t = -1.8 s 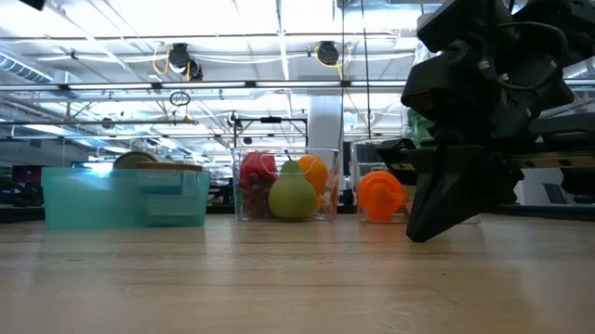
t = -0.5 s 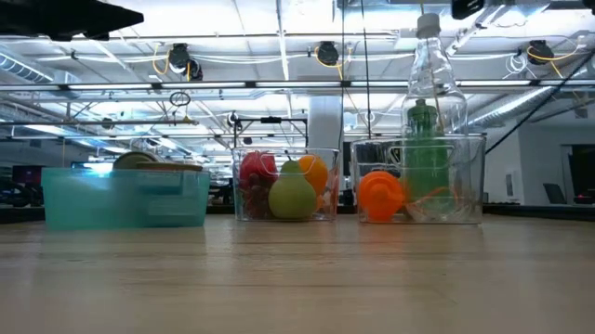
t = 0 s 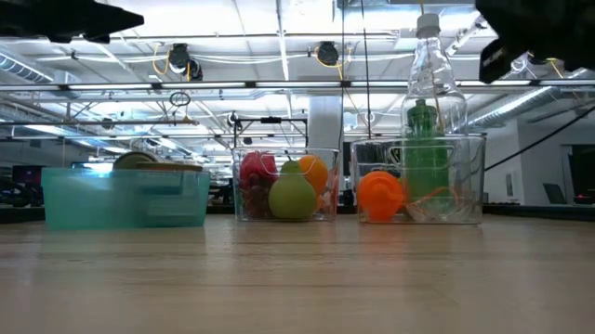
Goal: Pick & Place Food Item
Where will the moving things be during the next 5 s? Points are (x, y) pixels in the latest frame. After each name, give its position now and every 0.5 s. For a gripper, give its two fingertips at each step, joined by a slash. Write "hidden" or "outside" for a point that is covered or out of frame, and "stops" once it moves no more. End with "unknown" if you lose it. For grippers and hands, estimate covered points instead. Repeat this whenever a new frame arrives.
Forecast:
robot's left gripper: (124, 12)/(124, 12) (128, 24)/(128, 24) (143, 58)/(143, 58) (145, 53)/(145, 53) stops
robot's right gripper: (474, 15)/(474, 15) (471, 53)/(471, 53) (460, 76)/(460, 76) stops

